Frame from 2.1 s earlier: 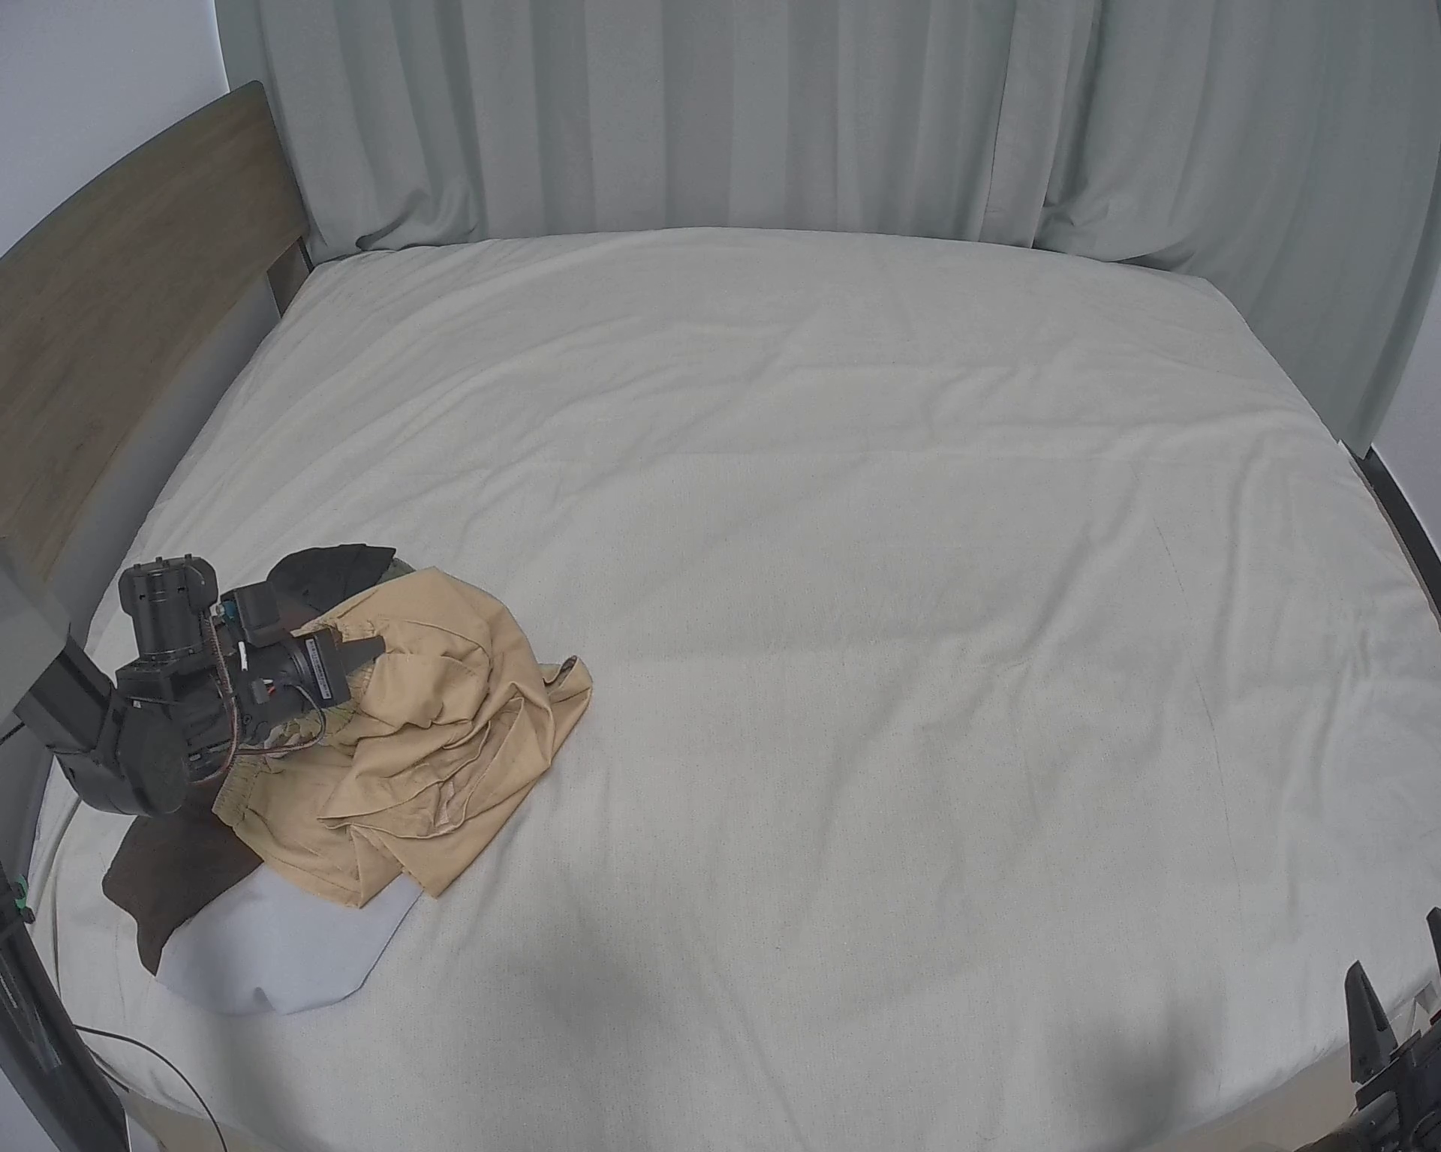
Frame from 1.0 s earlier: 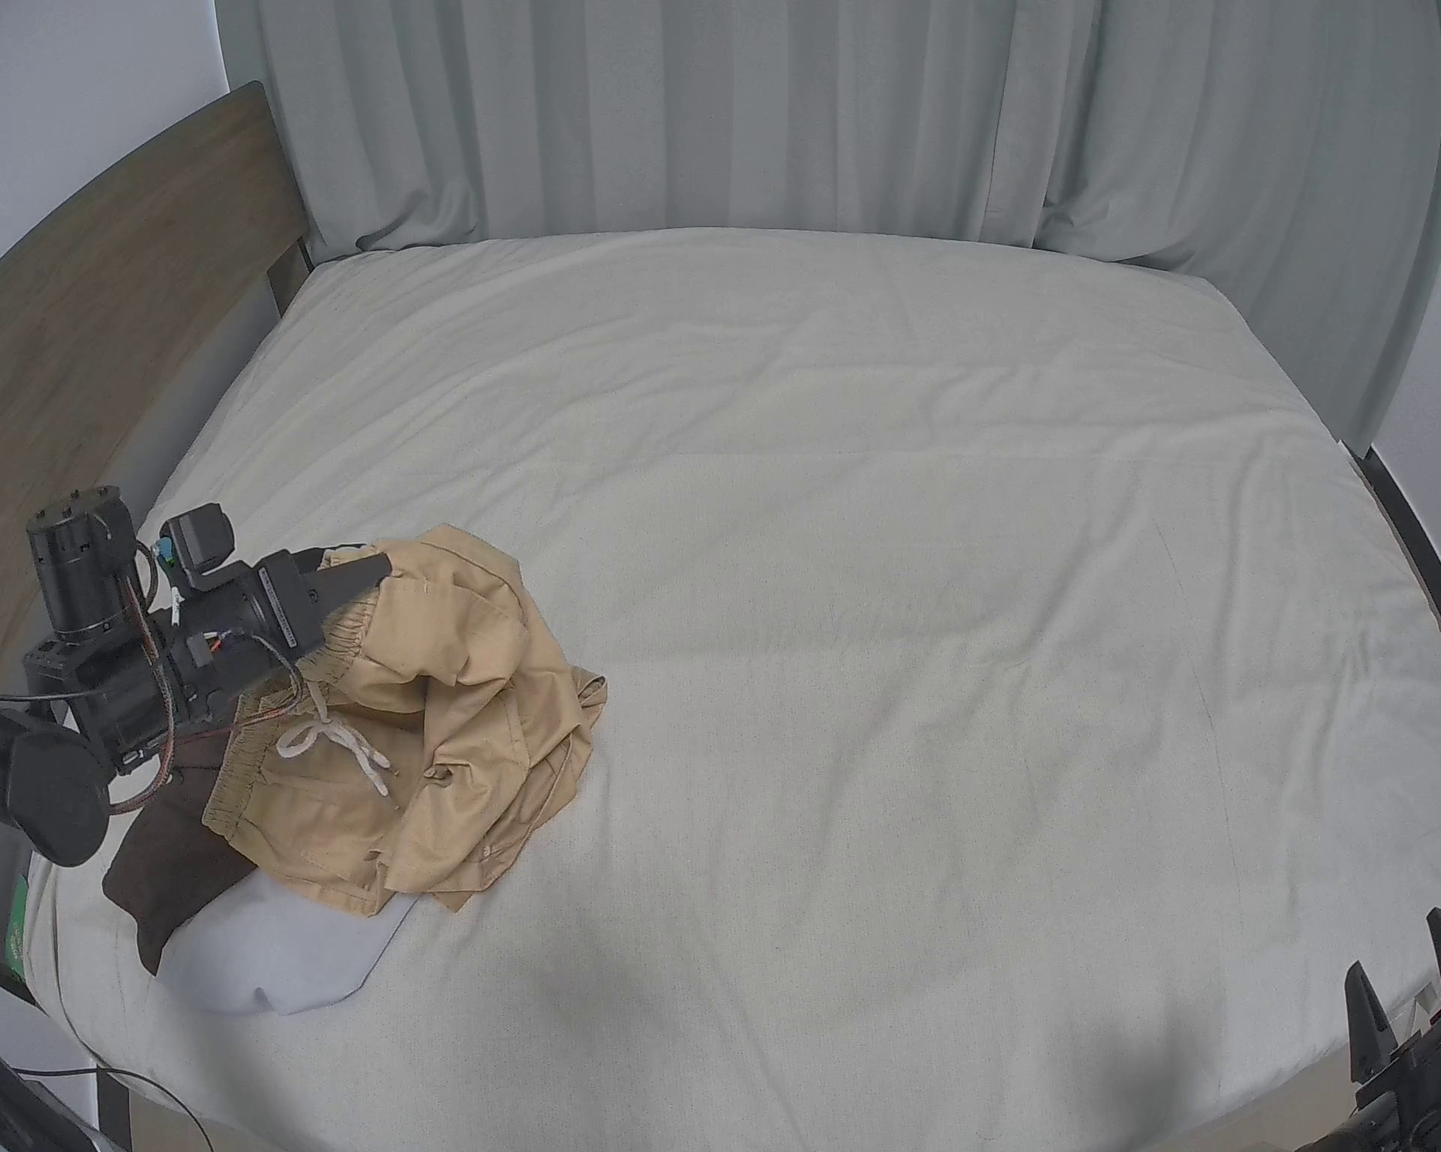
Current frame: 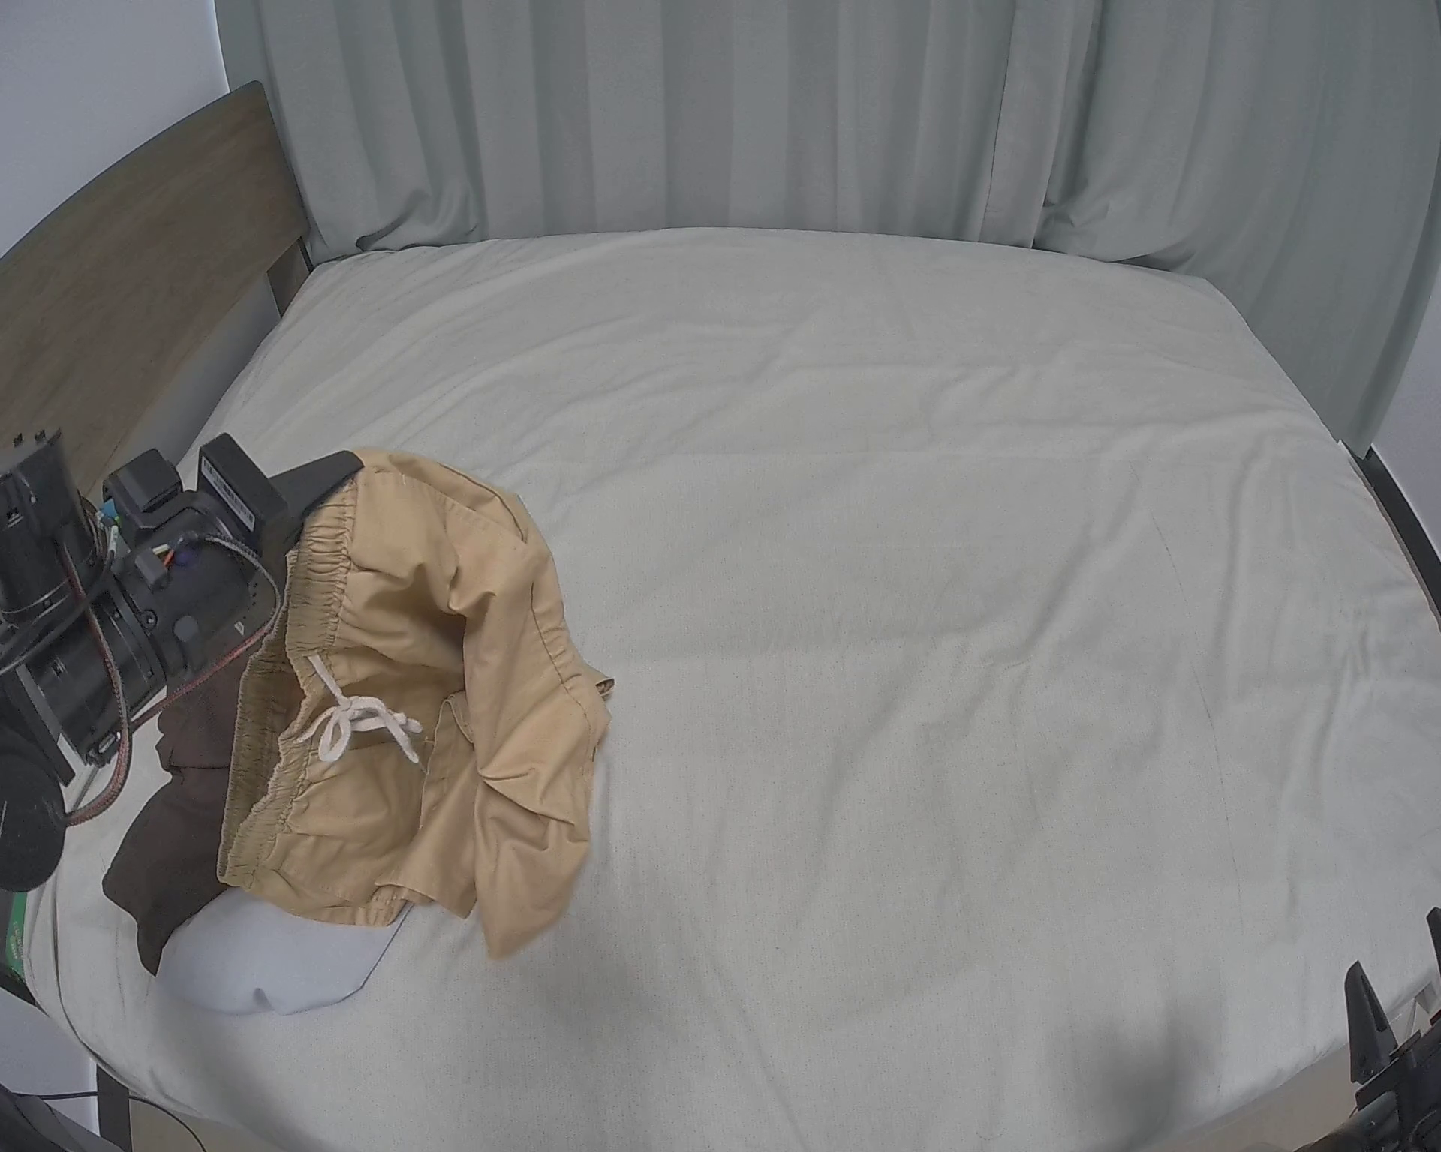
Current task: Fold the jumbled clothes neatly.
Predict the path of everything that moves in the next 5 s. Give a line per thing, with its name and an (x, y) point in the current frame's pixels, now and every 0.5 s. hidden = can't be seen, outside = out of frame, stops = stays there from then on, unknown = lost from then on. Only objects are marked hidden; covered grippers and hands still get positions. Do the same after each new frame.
tan shorts with white drawstring: (419, 702) (428, 673) (441, 618) (452, 628) (495, 683) (653, 712) (1038, 718) (1099, 762) (894, 823) (849, 837) (815, 846)
robot's left gripper: (326, 488) (291, 392) (273, 271) (270, 317) (363, 415) (720, 542) (1233, 403) (993, 541) (652, 644) (575, 659) (517, 683)

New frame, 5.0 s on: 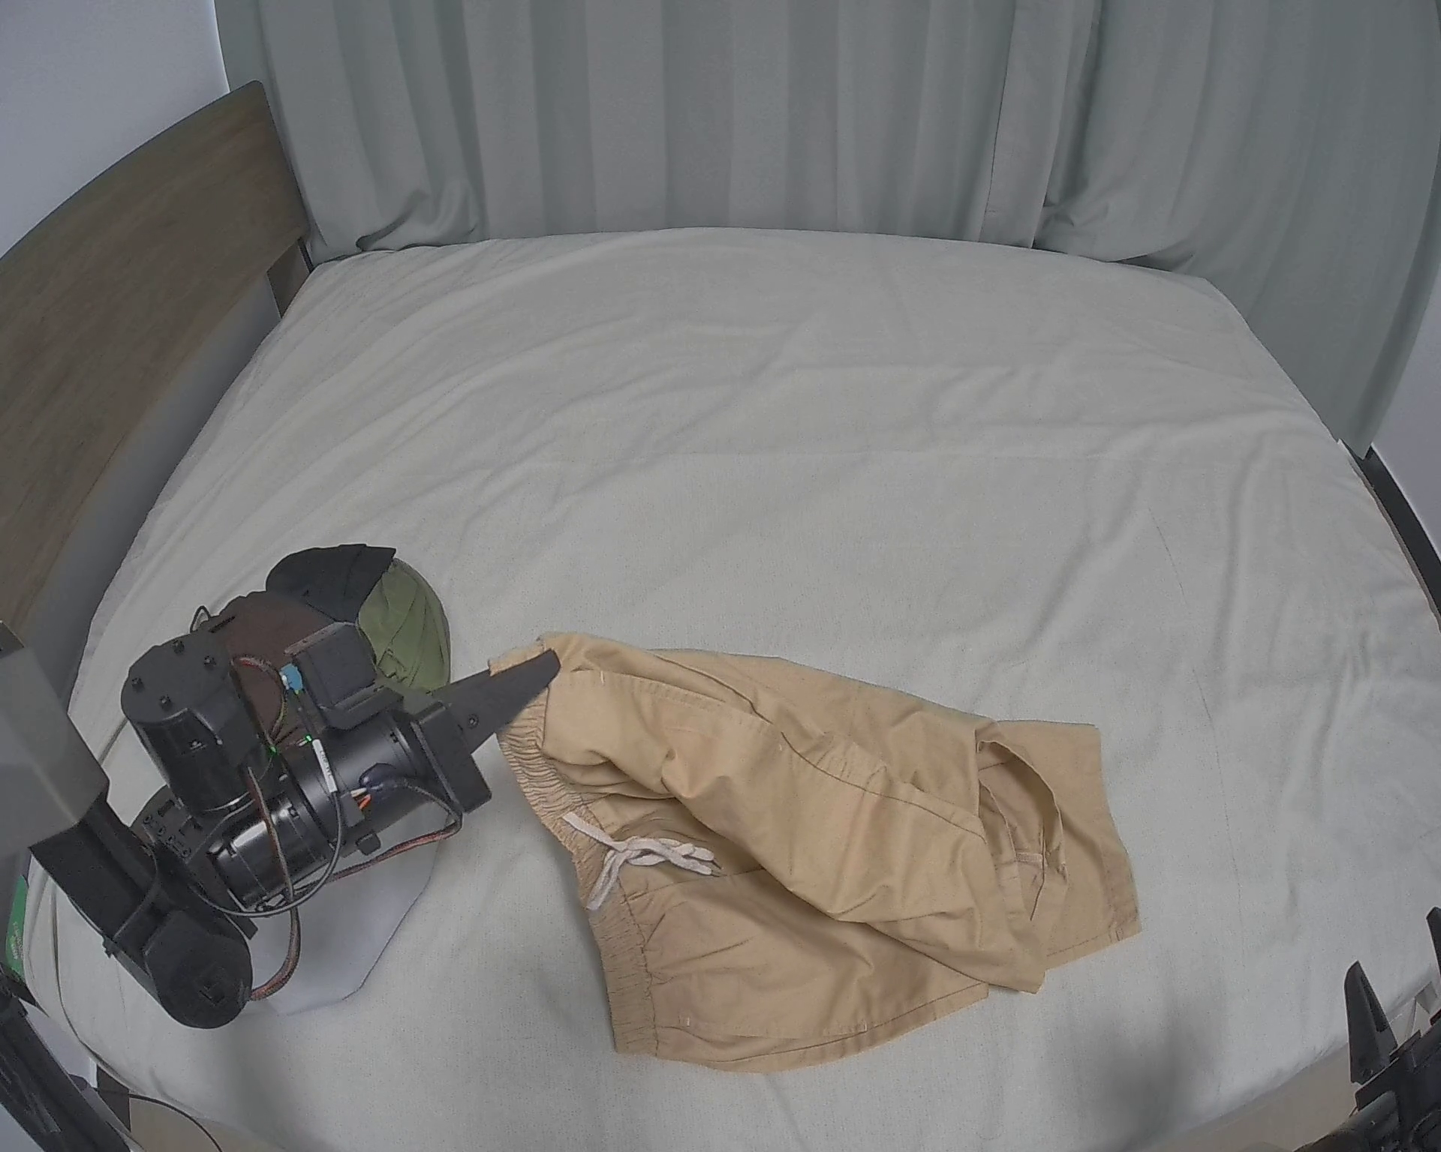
tan shorts with white drawstring: (815, 846) (795, 851) (797, 853) (802, 857) (800, 854) (794, 841) (788, 836) (783, 833) (781, 832) stops
robot's left gripper: (517, 683) (475, 694) (491, 681) (508, 683) (505, 665) (498, 629) (492, 617) (488, 627) (482, 625) (463, 620) (470, 630)
robot's right gripper: (1407, 962) (1407, 962) (1408, 962) (1408, 962) (1418, 952) outside outside (1351, 720) (1284, 735) (1236, 781) (1195, 779)

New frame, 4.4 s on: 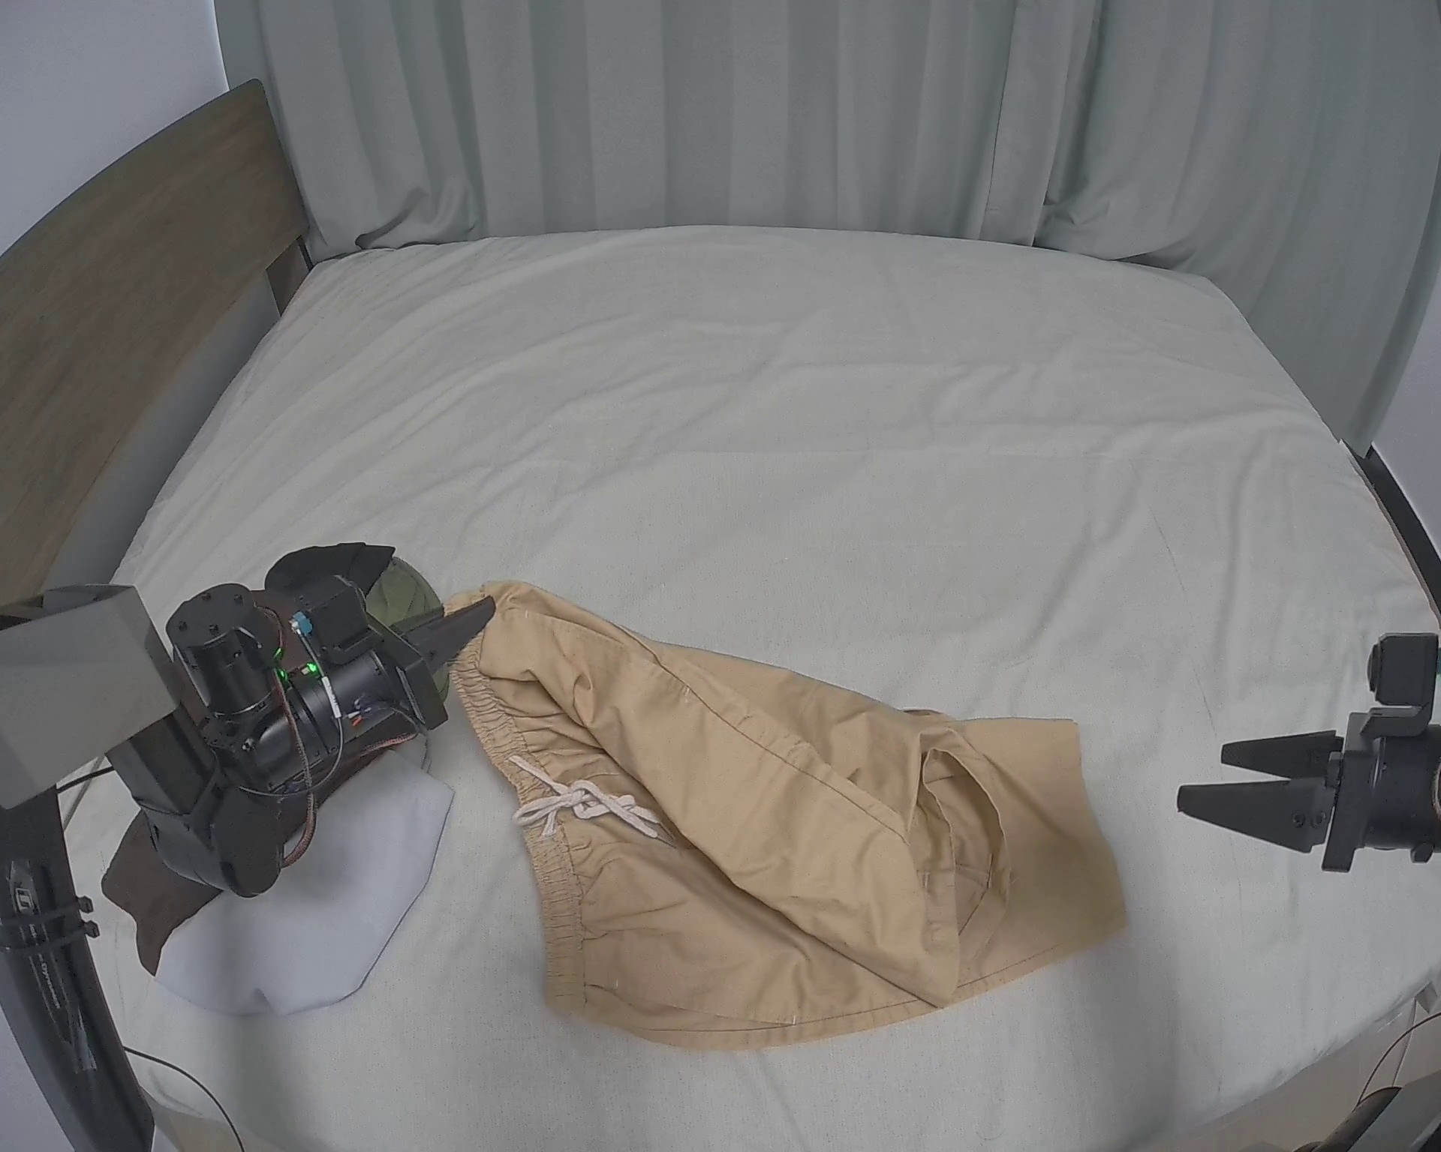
robot's right gripper: (1245, 770) (1203, 790) (1146, 786) (1087, 804) (1030, 842) (991, 877) (974, 865) (958, 882) (948, 880) (979, 852) (1060, 809)

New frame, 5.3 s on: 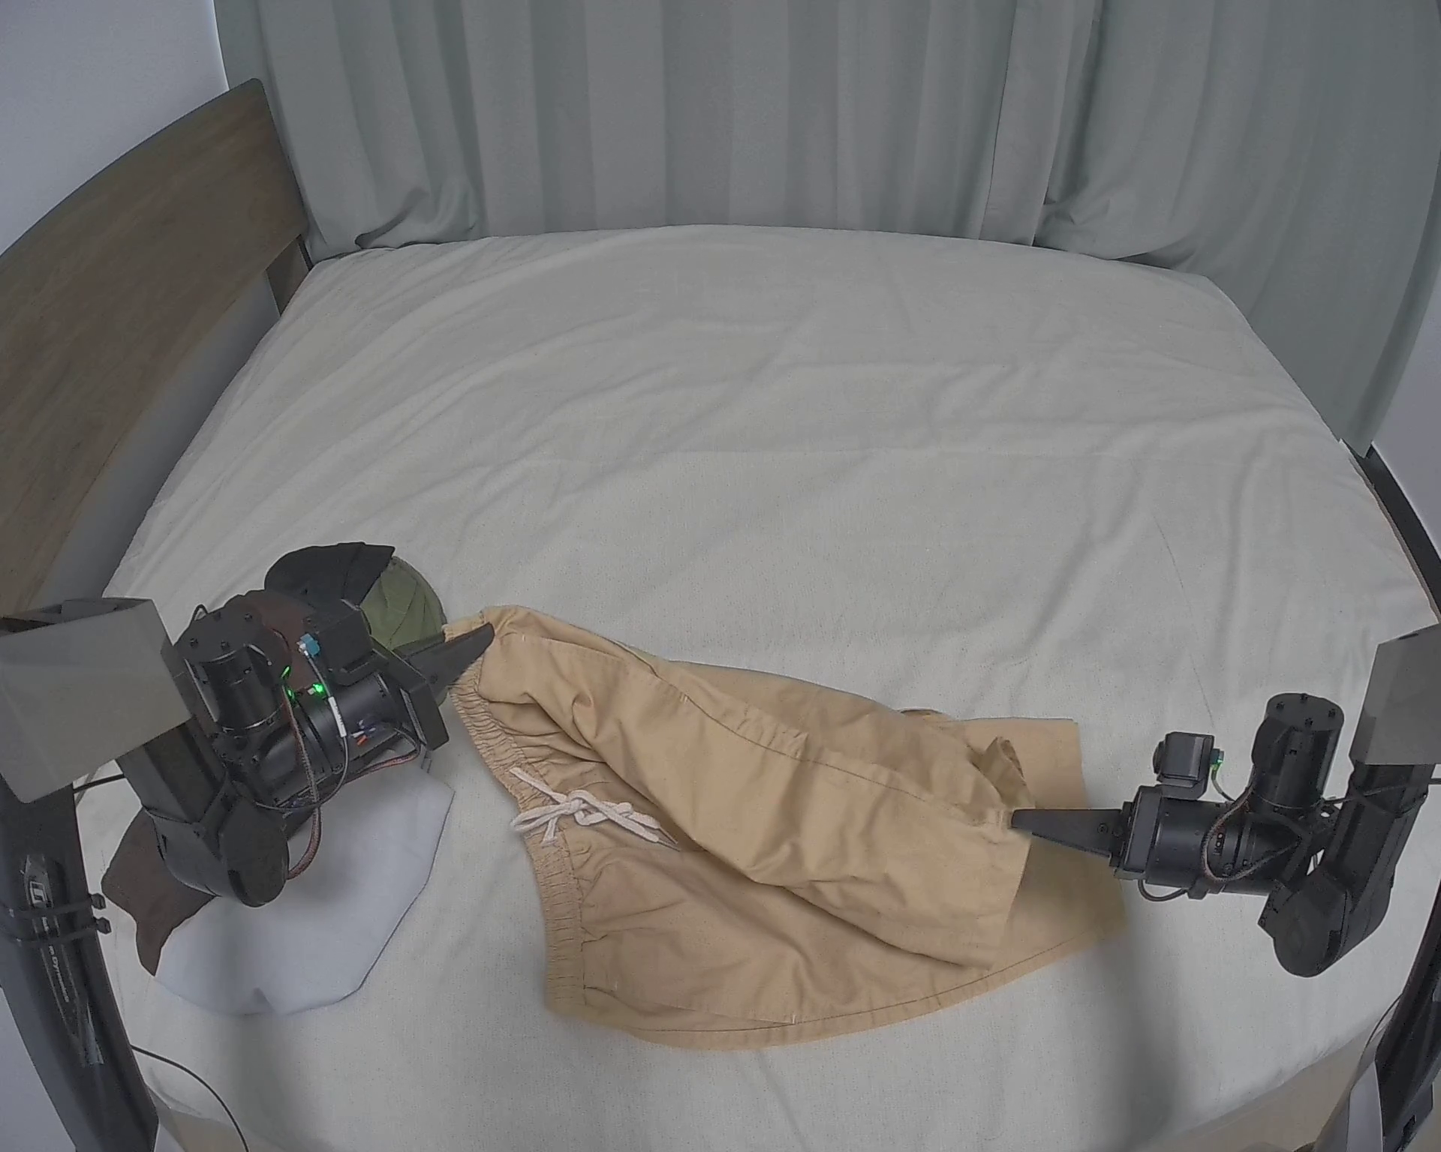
tan shorts with white drawstring: (775, 835) (772, 835) (772, 835) (772, 835) (772, 833) (765, 822) (753, 804) (742, 788) (740, 778) (737, 769) (740, 760)
robot's left gripper: (464, 646) (464, 645) (464, 646) (461, 645) (460, 646) (459, 636) (443, 586) (430, 569) (427, 559) stops
robot's right gripper: (1047, 822) (992, 843) (957, 852) (948, 854) (955, 841) (967, 819) (1004, 745) (1016, 724) (1026, 706) (1039, 681) (1054, 628)

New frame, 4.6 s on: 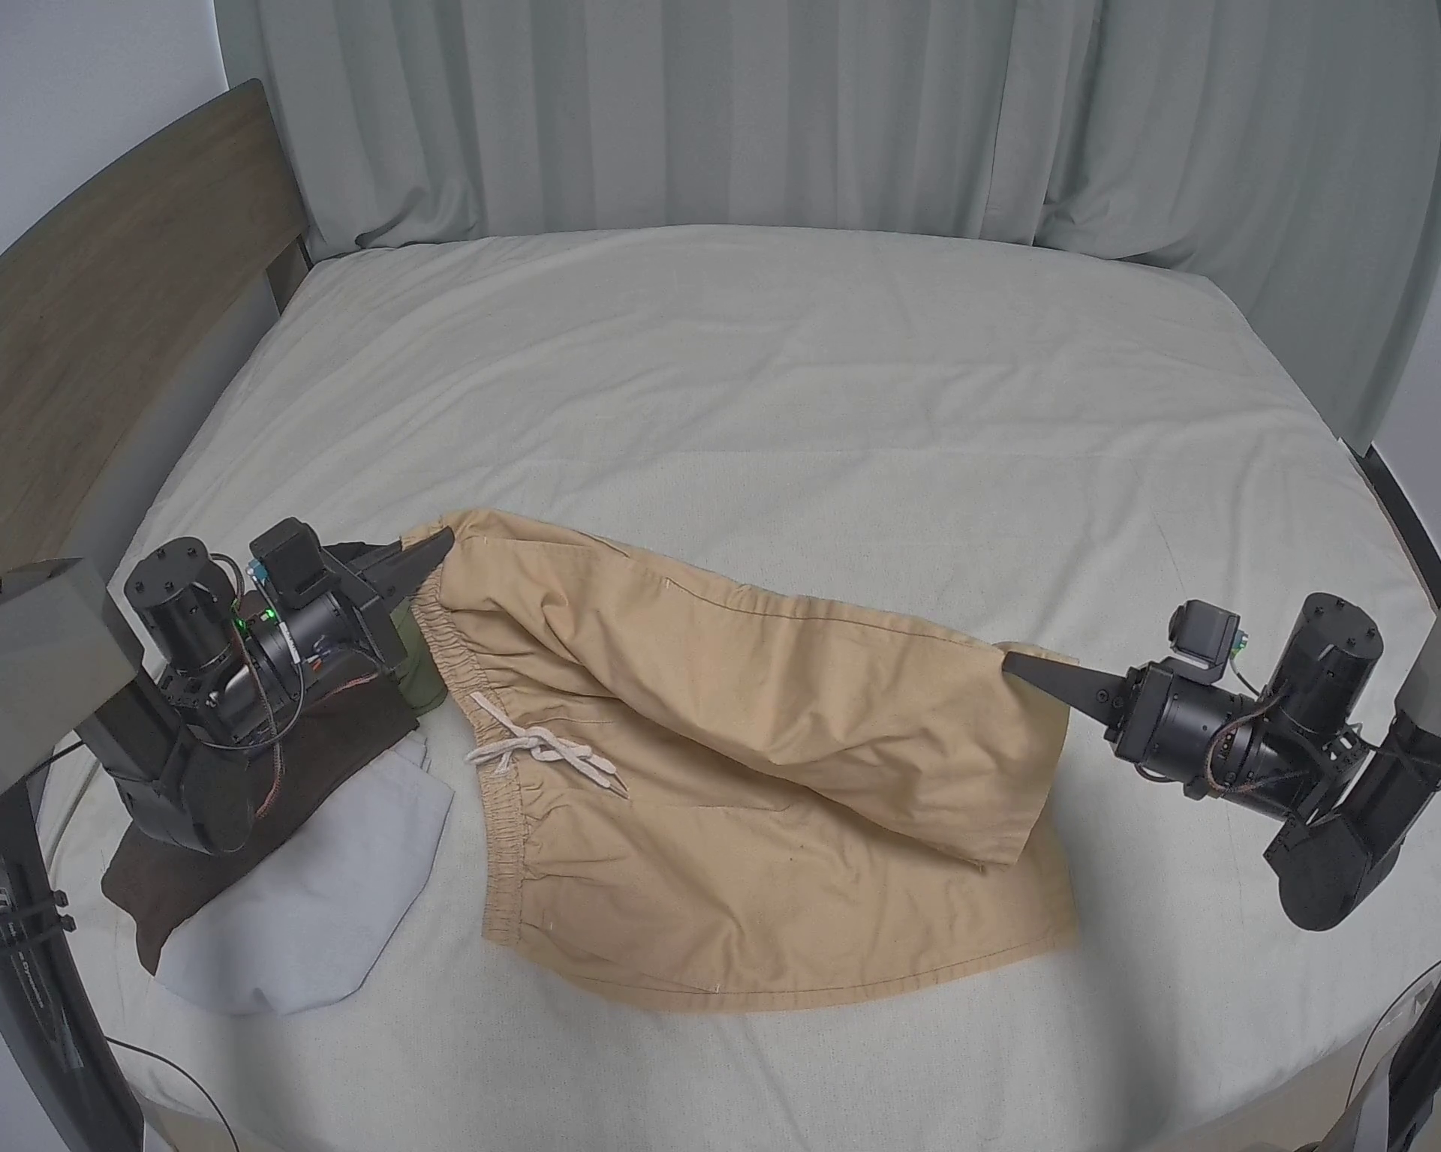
tan shorts with white drawstring: (736, 767) (741, 759) (747, 750) (750, 742) (753, 740) (755, 739) (757, 738) (757, 738) (758, 741) (759, 730) (759, 710)
robot's right gripper: (1043, 670) (1059, 617) (1069, 593) (1077, 586) (1091, 570) (1101, 560) (1107, 558) (1105, 558) (1108, 560) (1106, 558) (1093, 505)

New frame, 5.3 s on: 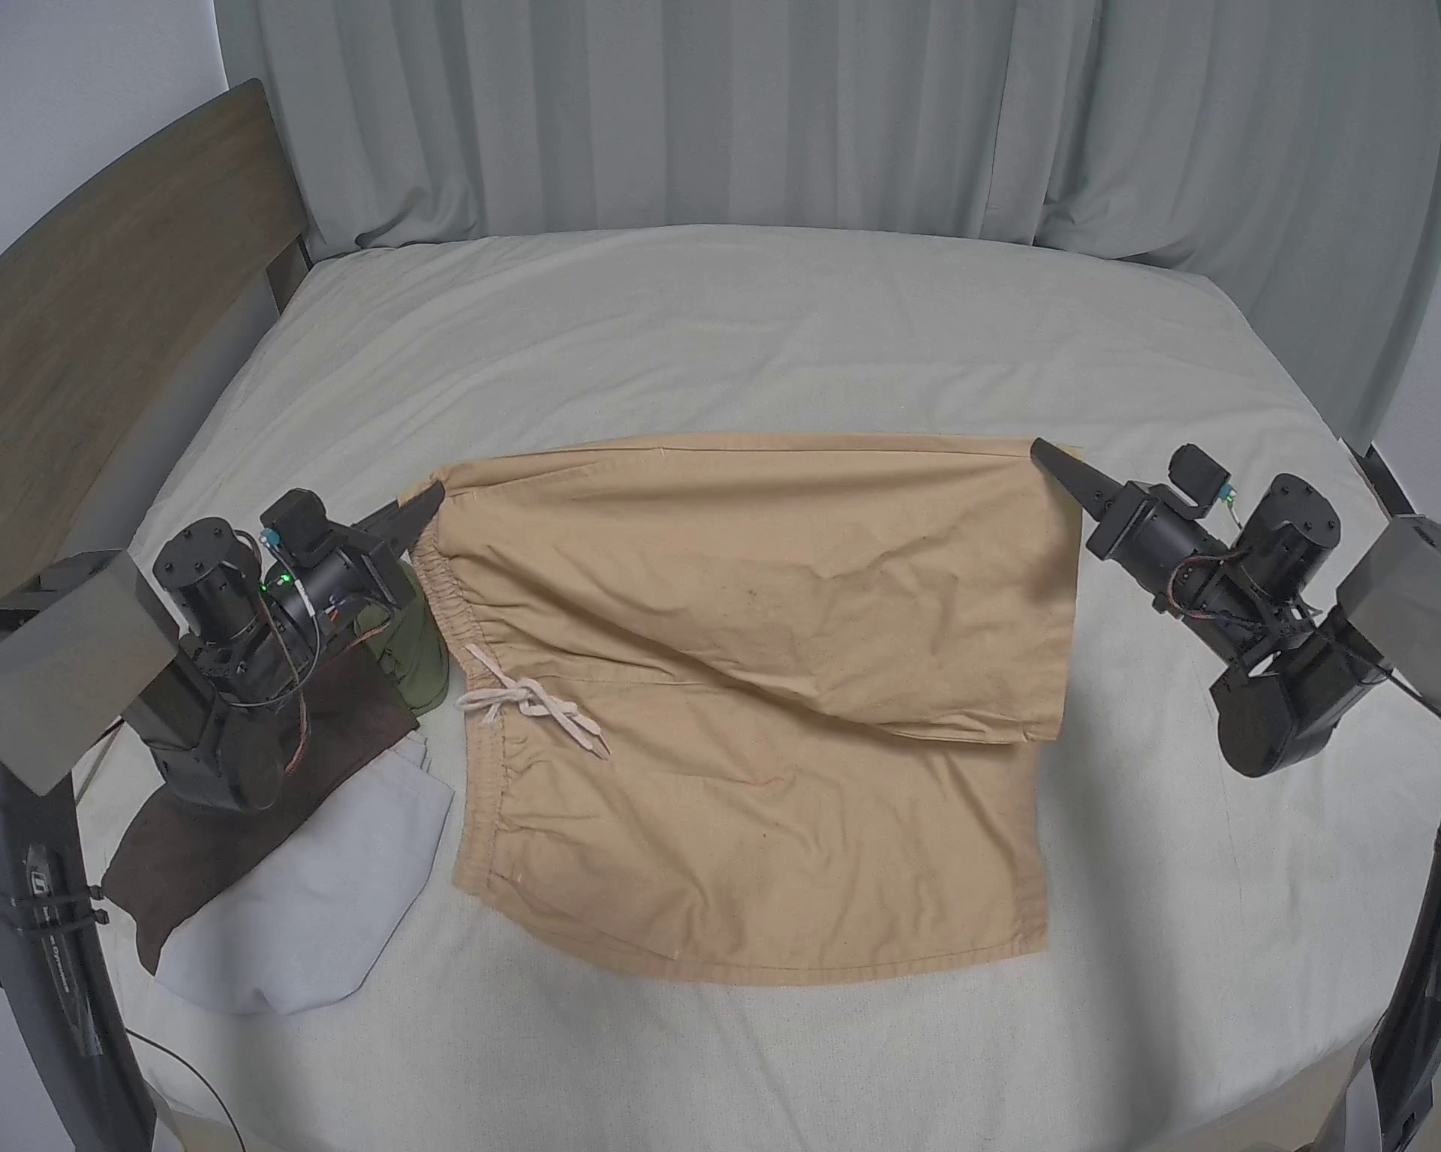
tan shorts with white drawstring: (759, 698) (759, 696) (759, 694) (754, 702) (746, 718) (739, 733) stops
robot's left gripper: (414, 510) (432, 505) (461, 504) (470, 513) (474, 516) (481, 537) (450, 606) (394, 697) (416, 759) stops
robot's right gripper: (1068, 462) (1044, 454) (1035, 452) (1020, 447) (1017, 439) (1015, 474) (1038, 514) (1081, 618) (1087, 701) (1044, 750) (1002, 749)

